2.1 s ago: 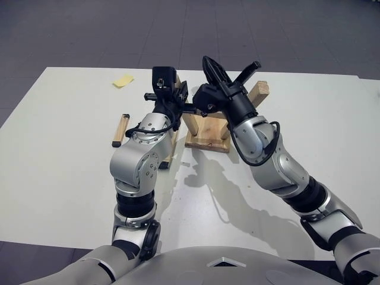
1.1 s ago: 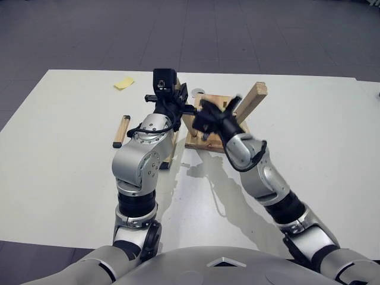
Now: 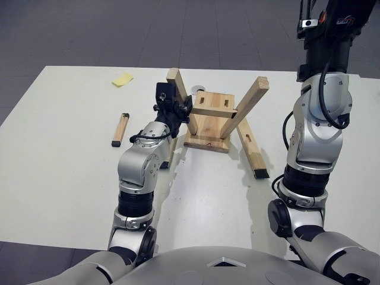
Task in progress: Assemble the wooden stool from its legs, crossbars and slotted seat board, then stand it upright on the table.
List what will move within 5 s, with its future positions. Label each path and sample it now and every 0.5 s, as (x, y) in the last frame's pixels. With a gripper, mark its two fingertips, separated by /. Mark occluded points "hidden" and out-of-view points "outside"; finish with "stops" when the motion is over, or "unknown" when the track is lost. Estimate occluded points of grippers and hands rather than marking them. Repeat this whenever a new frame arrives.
slotted wooden seat board: (210, 120) (214, 119) stops
wooden leg: (183, 105) (191, 107) (191, 107) (194, 106) (196, 105) (196, 105) (195, 105) (195, 105) (194, 106) (194, 106) (197, 108)
wooden leg: (243, 110) (253, 109) (253, 109) (256, 106) (257, 105) (257, 106) stops
short wooden crossbar: (213, 112) (220, 113) (220, 113) (223, 111) (225, 110) (224, 111) stops
left gripper: (177, 96)/(190, 96) (188, 67)/(227, 74) outside outside (169, 28)/(213, 31) (169, 12)/(215, 20) (150, 21)/(197, 21) (123, 33)/(169, 25) (107, 70)/(147, 64) (128, 83)/(168, 83) (148, 80)/(188, 85)
right gripper: (304, 0)/(365, 0) (302, 0)/(371, 0) (299, 4)/(363, 0) (296, 13)/(358, 6) (296, 20)/(355, 13) (297, 20)/(356, 15) (299, 9)/(361, 7) (309, 5)/(367, 6) (316, 68)/(343, 67) (282, 94)/(325, 94) (265, 99)/(309, 93)

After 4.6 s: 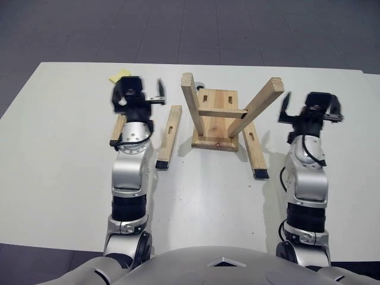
slotted wooden seat board: (217, 118) (217, 120) (214, 123) (210, 122) (211, 122) (211, 122) (218, 121) (221, 121) (221, 121) (225, 121) (231, 122)
wooden leg: (194, 106) (197, 110) (197, 116) (189, 113) (190, 113) (190, 114) (213, 116) (224, 117) (224, 116) (238, 117) (259, 117)
wooden leg: (254, 109) (257, 109) (256, 110) (250, 110) (250, 110) (251, 110) (264, 102) (270, 98) (270, 97) (277, 94) (283, 88)
short wooden crossbar: (222, 113) (225, 114) (225, 118) (218, 117) (218, 117) (218, 117) (238, 113) (247, 110) (248, 110) (257, 107) (270, 103)
wooden leg with black tip: (254, 145) (254, 145) (253, 145) (253, 145) (253, 145) (254, 145) (263, 144) (267, 143) hidden (277, 138) (281, 136)
left gripper: (119, 82)/(160, 80) (149, 79)/(189, 85) (141, 76)/(179, 81) (88, 87)/(123, 64) (79, 70)/(116, 47) (81, 70)/(118, 48) (94, 73)/(132, 54) (105, 67)/(145, 53) (78, 72)/(114, 51) (75, 76)/(110, 54) (81, 84)/(115, 61)
right gripper: (290, 92)/(334, 96) (266, 98)/(311, 92) (277, 86)/(325, 83) (286, 61)/(340, 67) (195, 102)/(223, 81) (177, 113)/(194, 98) (205, 120)/(218, 104) (222, 89)/(237, 61) (148, 105)/(171, 73) (165, 110)/(190, 85) (177, 118)/(201, 98)

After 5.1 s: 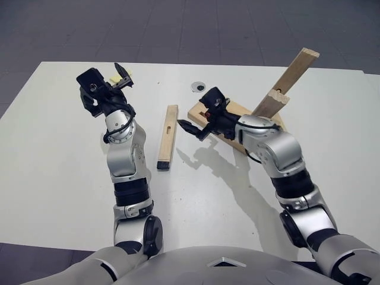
slotted wooden seat board: (232, 122) (232, 121) (226, 119) (220, 120) (220, 121) (221, 126) (223, 135) (223, 135) (223, 135) (209, 129) (209, 129)
wooden leg: (263, 118) (265, 114) (264, 113) (273, 104) (274, 102) (275, 100) (276, 95) (276, 95) (275, 95) (248, 80) (248, 80)
wooden leg: (284, 87) (281, 83) (276, 80) (259, 71) (256, 71) (247, 72) (232, 73) (232, 73) (230, 73) (200, 70) (200, 70)
short wooden crossbar: (273, 102) (273, 99) (270, 96) (261, 90) (260, 90) (257, 89) (253, 88) (253, 88) (252, 88) (224, 78) (224, 78)
left gripper: (82, 86)/(116, 63) (90, 91)/(122, 71) (93, 95)/(125, 74) (92, 97)/(123, 77) (92, 100)/(123, 80) (92, 100)/(123, 81) (92, 101)/(123, 82) (80, 107)/(111, 87) (72, 103)/(103, 83) (76, 102)/(108, 83) (84, 107)/(118, 95)
right gripper: (178, 121)/(202, 101) (188, 129)/(208, 109) (182, 132)/(200, 112) (201, 148)/(210, 120) (199, 152)/(211, 125) (209, 160)/(213, 133) (240, 172)/(224, 142) (315, 0)/(377, 0) (343, 56)/(379, 56) (312, 60)/(360, 55) (296, 56)/(343, 49)

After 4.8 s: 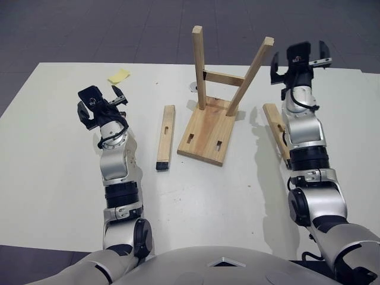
short wooden crossbar: (118, 129) (118, 129) (119, 128) (118, 129) (124, 118) (141, 57) (179, 20) (248, 17) (244, 20) (240, 24) (243, 37)
left gripper: (80, 102)/(113, 85) (90, 115)/(126, 110) (94, 123)/(127, 123) (102, 126)/(129, 128) (119, 113)/(131, 115) (137, 44)/(153, 43) (177, 2)/(194, 4) (248, 0)/(264, 15) (245, 0)/(259, 18) (244, 1)/(258, 20) (225, 8)/(239, 31)
right gripper: (277, 52)/(321, 41) (325, 62)/(375, 60) (315, 77)/(363, 77) (308, 70)/(357, 79) (314, 64)/(358, 73) (346, 24)/(372, 28) (341, 0)/(366, 0) (279, 0)/(332, 0) (266, 0)/(304, 0) (257, 1)/(280, 0) (250, 11)/(265, 9)

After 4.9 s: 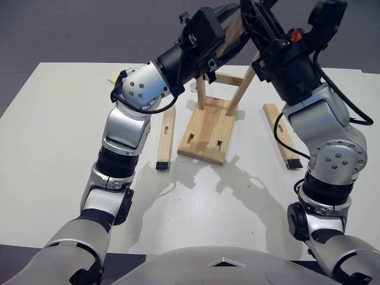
short wooden crossbar: (236, 30) (271, 66) (306, 102) (310, 110) (305, 111) (300, 111) (295, 112) (292, 115) (294, 117) stops
left gripper: (239, 6)/(250, 33) (168, 16)/(193, 25) (97, 26)/(137, 17) (89, 32)/(130, 19) (97, 37)/(137, 23) (102, 38)/(142, 24) (99, 29)/(141, 15) (99, 26)/(142, 13) (101, 29)/(144, 16) (102, 30)/(145, 19) (102, 32)/(144, 19)
right gripper: (243, 3)/(258, 0) (279, 45)/(291, 43) (314, 88)/(324, 87) (317, 97)/(326, 97) (312, 99)/(321, 98) (306, 99)/(314, 98) (299, 100)/(308, 99) (295, 105)/(304, 103) (289, 116)/(299, 115) (283, 122)/(297, 124) (288, 101)/(313, 103)

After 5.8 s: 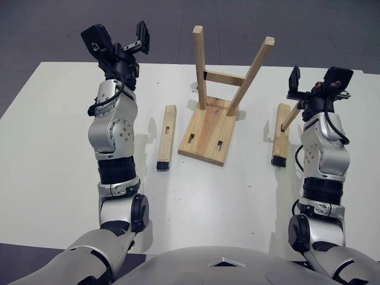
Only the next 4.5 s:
short wooden crossbar: (293, 116) (293, 115) (294, 116) (294, 116) (293, 115) (293, 115) (293, 115) (293, 115) (315, 89) (333, 68)
wooden leg with black tip: (281, 135) (281, 135) (282, 135) (282, 135) (281, 134) (281, 134) (281, 134) (281, 134) (298, 103) (311, 77)
left gripper: (101, 33)/(142, 21) (100, 33)/(141, 20) (104, 39)/(144, 27) (106, 41)/(145, 28) (107, 43)/(146, 28) (104, 50)/(142, 37) (106, 59)/(142, 48) (110, 62)/(145, 53) (105, 67)/(140, 57) (102, 71)/(137, 60)
right gripper: (296, 66)/(338, 71) (318, 21)/(367, 26) (306, 53)/(350, 58) (313, 59)/(358, 65) (327, 53)/(375, 61) (277, 116)/(318, 118) (269, 136)/(301, 137) (275, 138)/(289, 139) (289, 113)/(305, 115) (300, 93)/(318, 96)

